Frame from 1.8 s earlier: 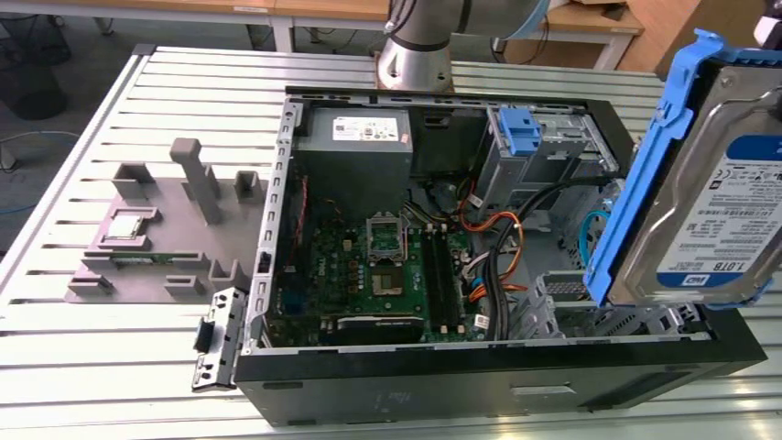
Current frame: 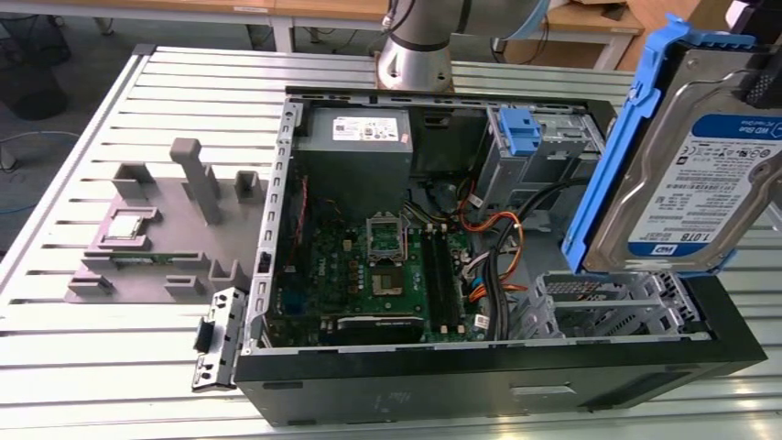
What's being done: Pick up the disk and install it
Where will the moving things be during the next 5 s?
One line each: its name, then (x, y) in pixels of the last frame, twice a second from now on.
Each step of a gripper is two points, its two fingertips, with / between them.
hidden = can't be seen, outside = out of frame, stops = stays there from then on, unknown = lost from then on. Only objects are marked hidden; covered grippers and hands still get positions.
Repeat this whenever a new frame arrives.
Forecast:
hard disk in blue caddy: (694, 155) (692, 154) (691, 152) (689, 150) (686, 148) (682, 145) (678, 142) (674, 137) (669, 130) (663, 123) (660, 119)
robot gripper: (764, 104)/(750, 92) (762, 102)/(748, 90) (759, 102)/(746, 89) (756, 100)/(743, 88) (753, 99)/(740, 86) (749, 97)/(736, 85) (745, 95)/(732, 83) (739, 92)/(727, 80) (732, 87)/(720, 76) (726, 83)/(714, 72) (722, 81)/(709, 70)

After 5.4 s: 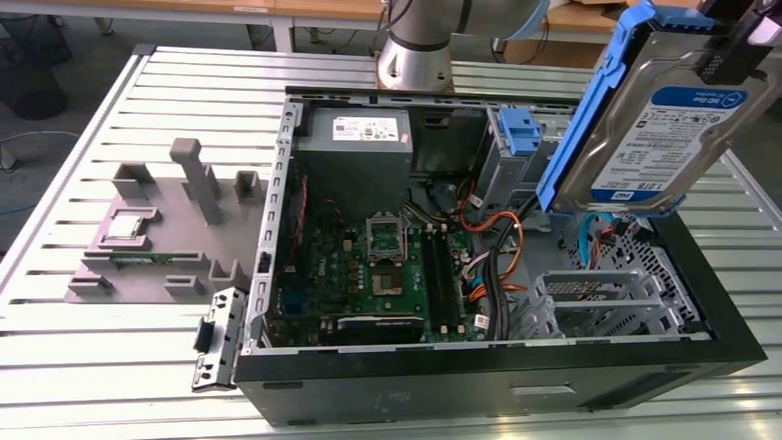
hard disk in blue caddy: (657, 115) (660, 120) (665, 126) (666, 128) (668, 130) (670, 133) (672, 136) (675, 139) (677, 142) (679, 145) (682, 148)
robot gripper: (718, 79)/(706, 68) (723, 86)/(711, 75) (728, 94)/(716, 83) (731, 97)/(719, 86) (734, 102)/(722, 90) (737, 105)/(725, 93) (741, 108)/(729, 96) (743, 112)/(731, 100) (747, 115)/(734, 103) (750, 119)/(737, 107) (754, 123)/(740, 111)

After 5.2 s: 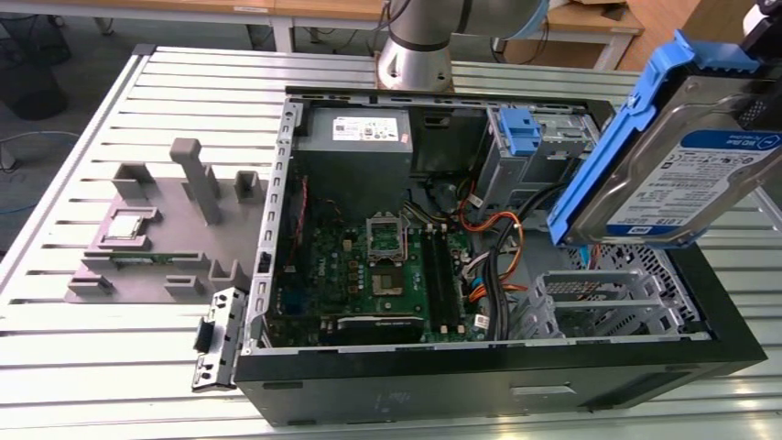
hard disk in blue caddy: (683, 149) (687, 153) (690, 158) (693, 160) (695, 163) (698, 166) (701, 169) (704, 173) (707, 176) (710, 180) (712, 183)
robot gripper: (755, 125)/(742, 112) (760, 130)/(747, 117) (765, 134)/(751, 122) (768, 138)/(755, 126) (773, 142)/(759, 130) (776, 145)/(763, 133) (779, 149)/(766, 136) (780, 152)/(769, 138) outside outside outside

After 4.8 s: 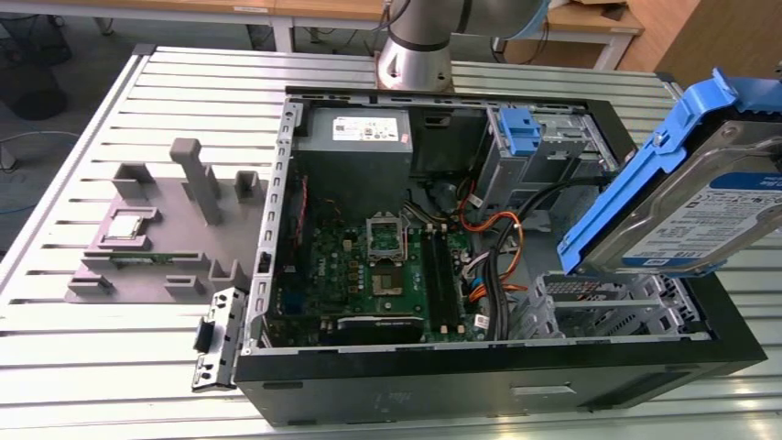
hard disk in blue caddy: (711, 182) (714, 185) (717, 188) (719, 191) (722, 195) (726, 198) stops

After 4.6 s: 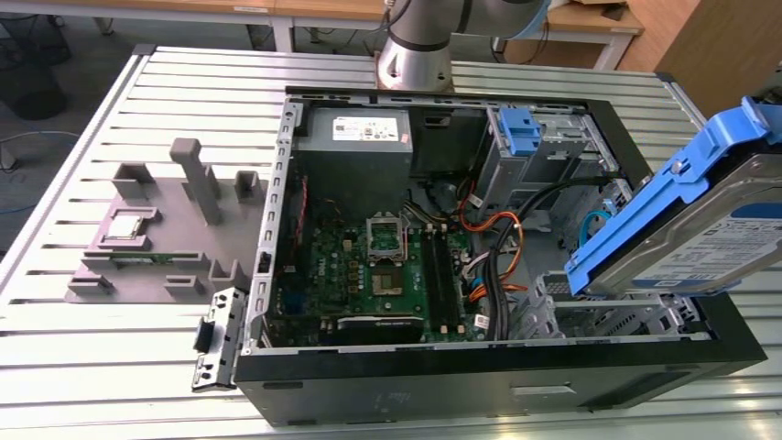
hard disk in blue caddy: (731, 204) (730, 203) (729, 202) (728, 200) (726, 199) (724, 197) (722, 194) stops

